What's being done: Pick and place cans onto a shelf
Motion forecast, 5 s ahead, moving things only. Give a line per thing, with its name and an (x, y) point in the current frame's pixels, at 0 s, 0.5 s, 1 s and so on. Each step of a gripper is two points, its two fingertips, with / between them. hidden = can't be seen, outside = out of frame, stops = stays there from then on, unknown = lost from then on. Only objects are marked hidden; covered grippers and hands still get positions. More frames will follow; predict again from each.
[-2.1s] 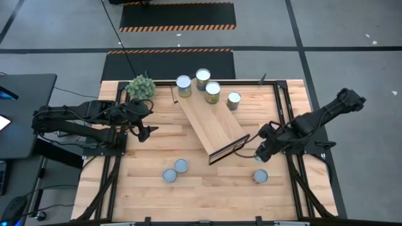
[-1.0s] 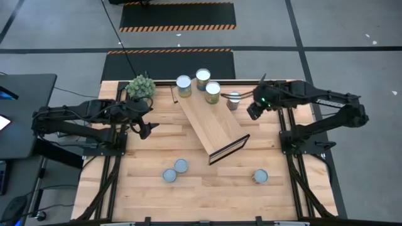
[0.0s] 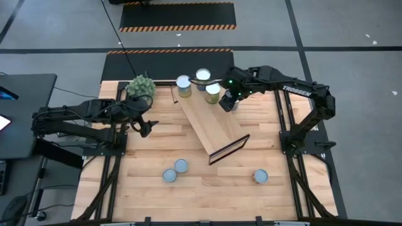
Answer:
robot's right gripper: (223, 102)/(230, 95) (216, 111)/(224, 103) (214, 113)/(223, 103) (213, 112)/(223, 102) (212, 106)/(222, 95) (224, 88)/(236, 78) (230, 92)/(240, 83) (232, 96)/(241, 86) (228, 96)/(235, 85) (230, 101)/(237, 89) (230, 102)/(236, 89)

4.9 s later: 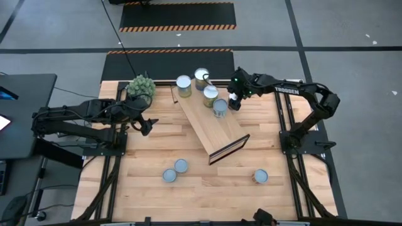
tall brown-labelled can: (233, 102) (234, 100) (234, 99) (235, 99) (238, 96) (235, 82) (219, 73) (200, 84) (197, 97) (194, 107) (194, 104)
robot's right gripper: (230, 102)/(237, 90) (231, 100)/(237, 89) (231, 99)/(237, 90) (231, 98)/(237, 89) (234, 97)/(240, 87) (236, 81)/(243, 71) (225, 67)/(233, 55) (195, 85)/(201, 72) (190, 104)/(194, 91) (191, 111)/(193, 97) (190, 107)/(192, 93)

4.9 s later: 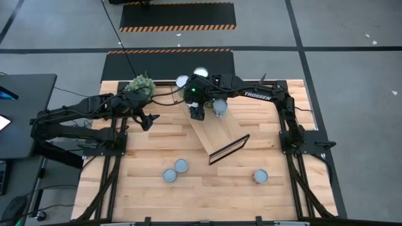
tall brown-labelled can: (194, 105) (193, 100) (192, 100) (192, 99) (192, 99) (193, 97) stops
tall green-labelled can: (210, 97) (210, 97) (210, 97) (210, 97) (210, 97) (210, 97) (210, 97) (210, 97) (210, 95) (208, 92) (208, 88)
robot's right gripper: (190, 108)/(193, 94) (189, 103)/(192, 89) (188, 101)/(191, 88) (187, 101)/(191, 85) (189, 101)/(194, 85) (187, 98)/(192, 83) (201, 93)/(207, 77) (212, 97)/(216, 81) (213, 99)/(215, 84) (207, 93)/(210, 78) (209, 92)/(212, 77)

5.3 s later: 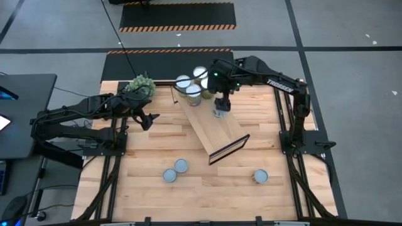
small blue-labelled can: (220, 108) (220, 108) (219, 106) (215, 102) (213, 99) stops
robot's left gripper: (152, 101)/(160, 115) (151, 99)/(159, 113) (151, 99)/(159, 113) (151, 99)/(159, 113) (151, 99)/(159, 113) (154, 115)/(157, 129) (156, 113)/(160, 126) (157, 114)/(162, 127) (159, 115)/(163, 128) stops
robot's right gripper: (215, 103)/(217, 88) (219, 112)/(219, 96) (225, 114)/(227, 98) (219, 111)/(223, 97) (219, 105)/(225, 91) (225, 105)/(231, 91) (237, 111)/(247, 99) (245, 130)/(254, 116) (254, 148)/(263, 137) (257, 157)/(267, 147) (258, 167)/(267, 157)

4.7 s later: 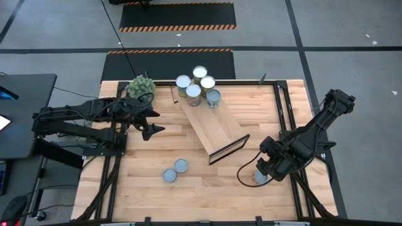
small orange-labelled can: (259, 176) (259, 176) (259, 176) (259, 176) (259, 176) (259, 174) hidden hidden hidden (241, 112) (229, 114)
robot's right gripper: (258, 161)/(268, 151) (258, 173)/(266, 162) (259, 183)/(267, 167) (262, 186)/(269, 171) (260, 183)/(269, 170) (253, 179)/(262, 167) (256, 178)/(262, 169) (257, 158)/(268, 155) (257, 137)/(268, 137) (245, 116)/(254, 110) (224, 122)/(224, 109)

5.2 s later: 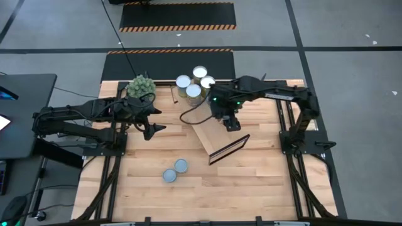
robot's left gripper: (162, 113)/(166, 127) (162, 113)/(166, 127) (161, 113)/(166, 127) (161, 113)/(165, 128) (161, 113)/(165, 128) (161, 113)/(165, 128) (162, 130)/(161, 144) (166, 142)/(164, 158) (171, 150)/(170, 167) (181, 158)/(178, 174) (184, 160)/(181, 176)
robot's right gripper: (224, 125)/(221, 112) (224, 127)/(220, 114) (225, 129)/(219, 114) (226, 128)/(219, 112) (224, 123)/(218, 107) (224, 118)/(218, 102) (224, 117)/(220, 101) (226, 121)/(229, 103) (233, 143)/(234, 123) (235, 151)/(237, 131) (236, 151)/(237, 130)

